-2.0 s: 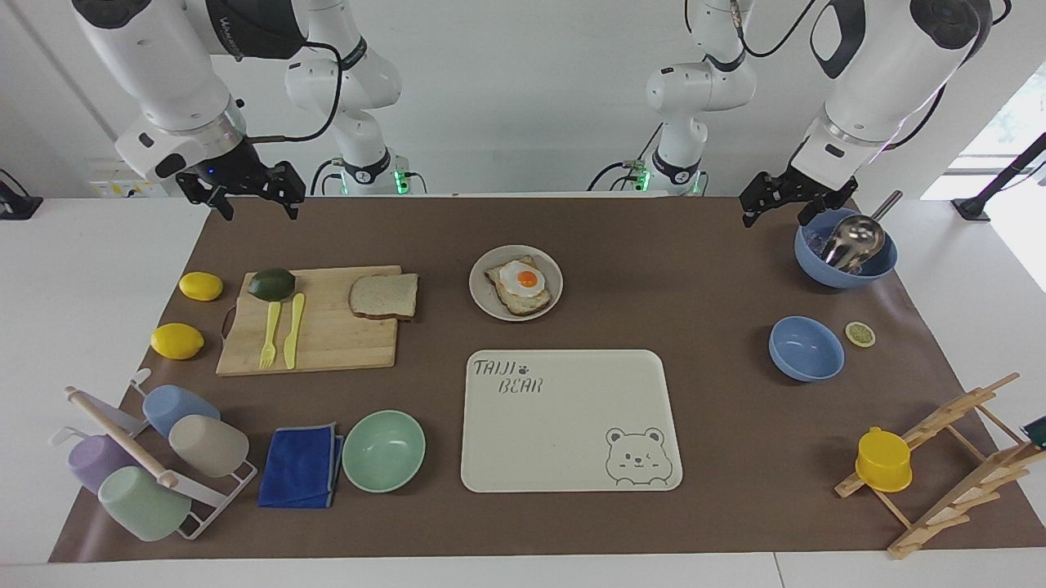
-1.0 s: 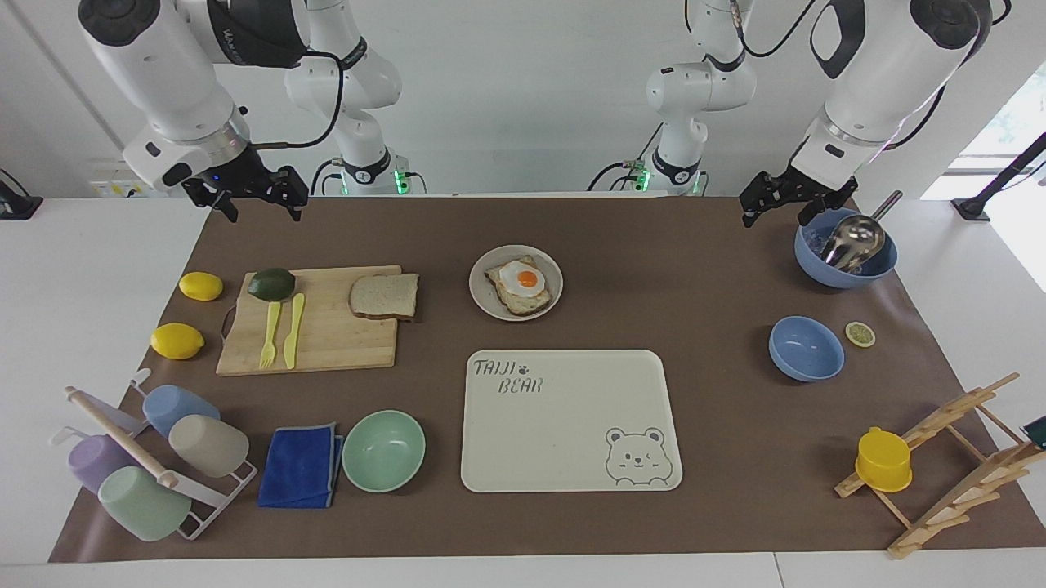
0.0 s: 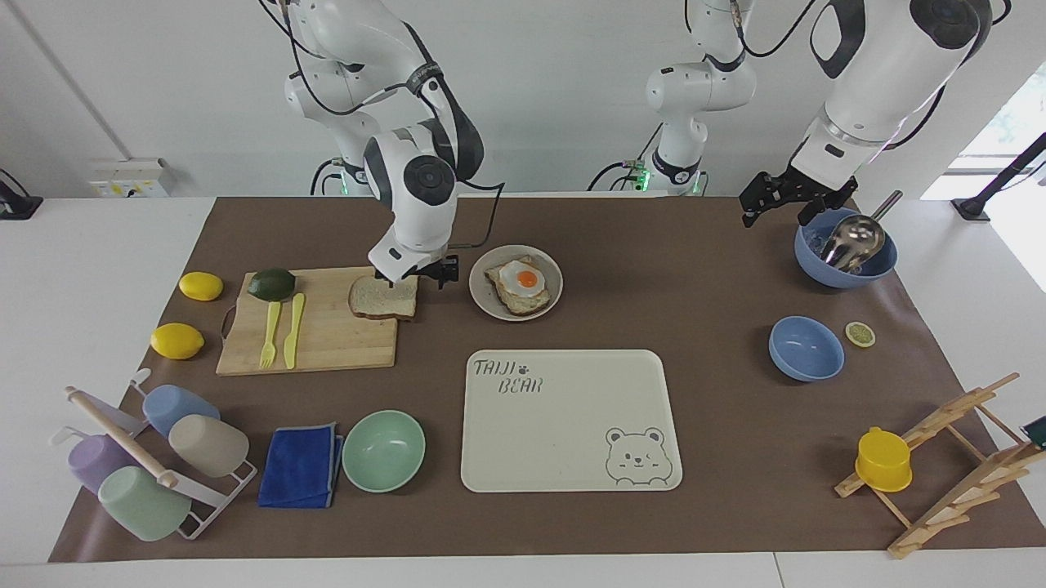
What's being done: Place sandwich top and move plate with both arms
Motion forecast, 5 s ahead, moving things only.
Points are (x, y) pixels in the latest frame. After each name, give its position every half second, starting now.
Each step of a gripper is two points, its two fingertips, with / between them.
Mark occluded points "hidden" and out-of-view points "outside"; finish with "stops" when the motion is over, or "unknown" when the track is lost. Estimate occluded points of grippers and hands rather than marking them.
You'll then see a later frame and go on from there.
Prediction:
plain bread slice: (384, 296) (384, 296) (382, 296) (382, 296) (379, 296) (411, 293) (480, 276) (504, 274) stops
robot's right gripper: (392, 284)/(437, 286) (394, 284)/(431, 287) (390, 292)/(424, 295) (385, 292)/(419, 295) (386, 293)/(412, 295) (400, 288)/(407, 289) (496, 257)/(500, 257) (511, 268)/(520, 268) (505, 267)/(545, 268) (395, 251)/(447, 256) (280, 206)/(340, 210)

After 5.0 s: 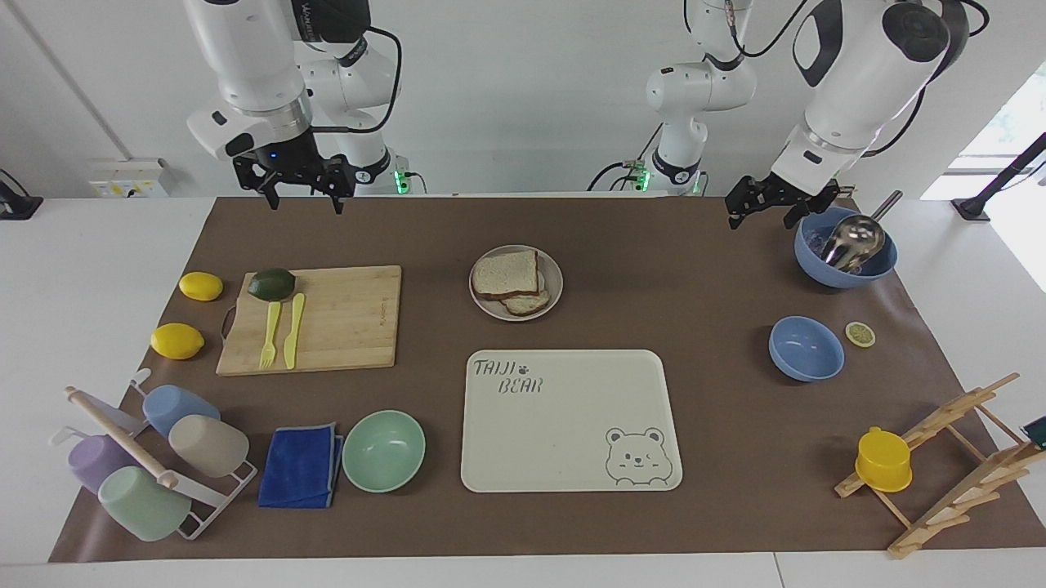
plain bread slice: (505, 274) (505, 274) (505, 274) (505, 274) (505, 274) (506, 277) (514, 300) (544, 359) (561, 396) stops
round beige plate: (517, 283) (517, 283) (517, 283) (517, 283) (517, 283) (518, 285) (528, 305) (556, 364) (573, 401) stops
bread slice topped with fried egg: (518, 286) (518, 286) (518, 286) (518, 286) (518, 286) (519, 288) (531, 310) (561, 370) (580, 408) stops
robot's left gripper: (735, 225)/(786, 224) (623, 250)/(667, 252) (560, 282)/(599, 282) (555, 285)/(591, 285) (549, 282)/(581, 283) (552, 280)/(555, 280) (577, 294)/(579, 294) (625, 363)/(627, 362) (626, 393)/(628, 393) (622, 395)/(630, 394) (618, 385)/(657, 382)
robot's right gripper: (278, 206)/(338, 210) (234, 215)/(294, 217) (220, 215)/(281, 214) stops

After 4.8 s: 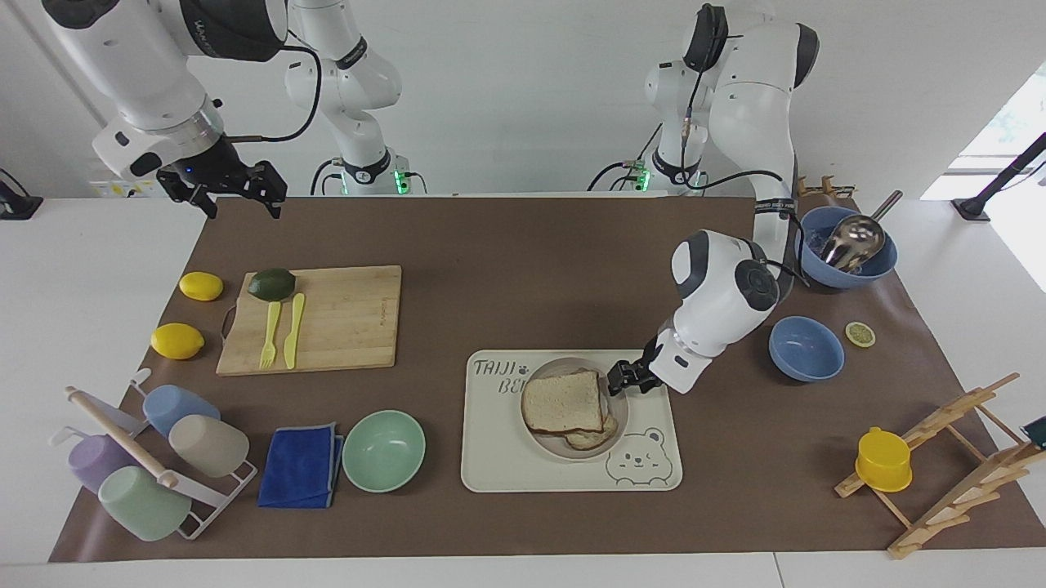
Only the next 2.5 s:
robot's left gripper: (615, 392)/(642, 389) (657, 359)/(700, 356) (731, 285)/(780, 282) (741, 221)/(791, 218) (741, 234)/(790, 232) (746, 240)/(797, 237)

